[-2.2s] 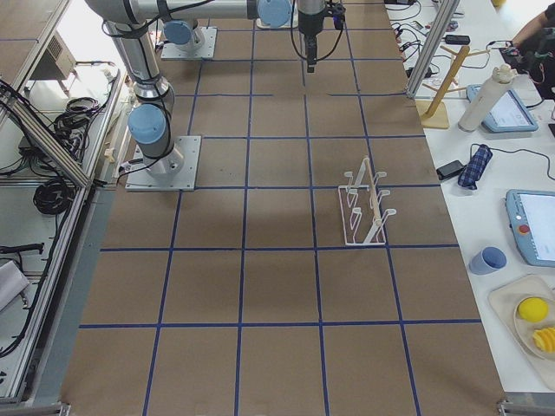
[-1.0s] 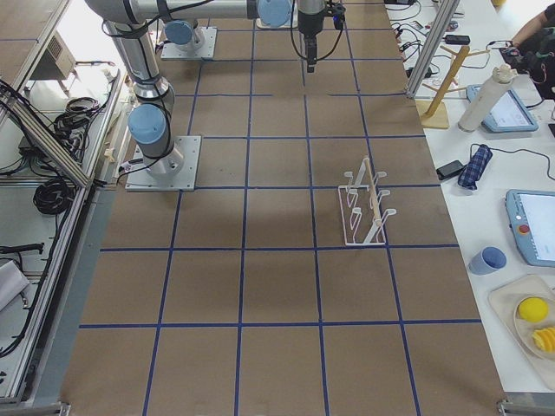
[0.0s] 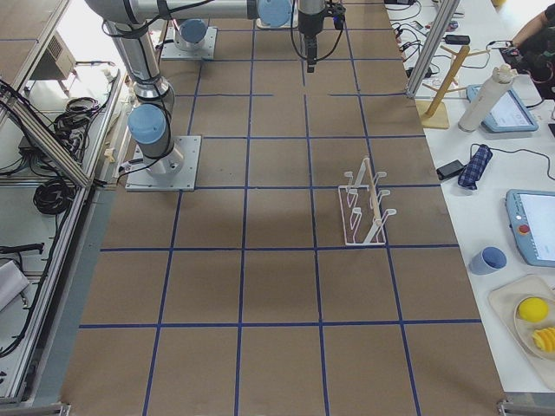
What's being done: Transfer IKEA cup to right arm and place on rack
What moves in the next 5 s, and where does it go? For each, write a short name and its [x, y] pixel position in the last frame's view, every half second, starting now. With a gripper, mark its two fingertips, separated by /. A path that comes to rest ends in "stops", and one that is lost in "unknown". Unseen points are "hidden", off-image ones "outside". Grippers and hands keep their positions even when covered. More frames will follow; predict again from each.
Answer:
robot's left gripper: outside outside outside outside outside/[289, 2] [292, 2]/[288, 8] [291, 7]/[288, 11] [290, 9]/[290, 10] [296, 3]/[296, 3] outside [305, 8]/[305, 8]
robot's right gripper: [309, 56]/[311, 72] [309, 56]/[311, 72] [309, 56]/[310, 72] [309, 56]/[310, 72] [309, 56]/[310, 72] [309, 56]/[311, 72] [309, 56]/[311, 72] [309, 56]/[311, 73] [315, 66]/[315, 83] [318, 86]/[320, 106] [315, 96]/[314, 121]

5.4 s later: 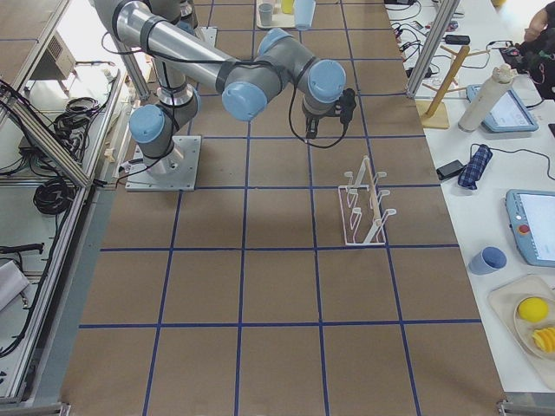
light blue cup: [304, 13] [299, 14] [294, 14] [290, 15] stops
robot's left gripper: [300, 16]/[300, 16] [292, 21]/[292, 21] [287, 23]/[288, 22] stops
robot's right gripper: [313, 102]/[310, 130] [310, 86]/[301, 114] [314, 59]/[302, 85] [313, 36]/[302, 61] [306, 23]/[294, 48] [301, 18]/[288, 42] [301, 18]/[287, 41] [300, 13]/[286, 36] [297, 10]/[284, 33] stops

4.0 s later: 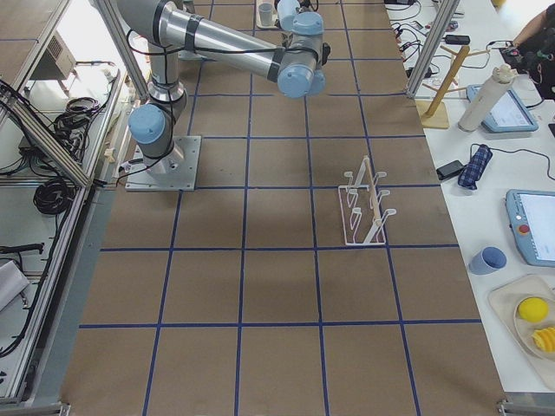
light blue cup: [289, 16] [289, 16] [289, 16] [289, 16] [289, 16] [290, 15] [294, 13] hidden hidden [317, 107] [328, 126]
robot's left gripper: [285, 23]/[285, 23] [285, 23]/[285, 22] [284, 23]/[285, 22] [285, 23]/[285, 22] [285, 24]/[286, 22] [285, 28]/[295, 10] [287, 32]/[295, 21] [296, 23]/[303, 22] outside/[302, 6] outside outside
robot's right gripper: [297, 10]/[284, 33] [297, 8]/[283, 31] [296, 7]/[283, 29] [294, 9]/[284, 26] [294, 9]/[284, 25] [297, 9]/[287, 25] [299, 9]/[291, 28] [296, 26]/[291, 45] [302, 62]/[302, 81] [321, 96]/[326, 113] [338, 118]/[345, 131]

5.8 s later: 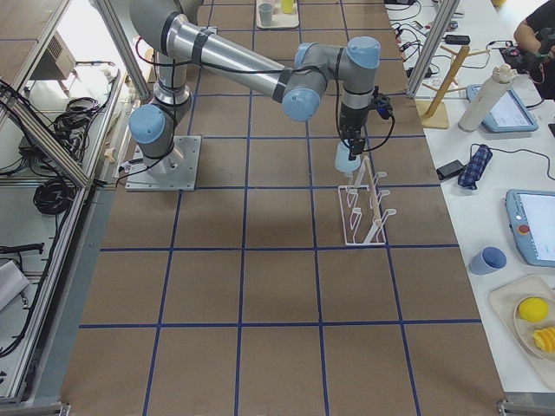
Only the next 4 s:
light blue cup: [346, 157] [347, 165] [348, 174] [347, 179] stops
robot's right gripper: [345, 146]/[352, 159] [345, 157]/[351, 171] [347, 164]/[353, 178] [348, 161]/[356, 180] [347, 143]/[355, 163] [330, 95]/[337, 114] [311, 56]/[315, 72] [299, 41]/[302, 56] [299, 40]/[301, 56]

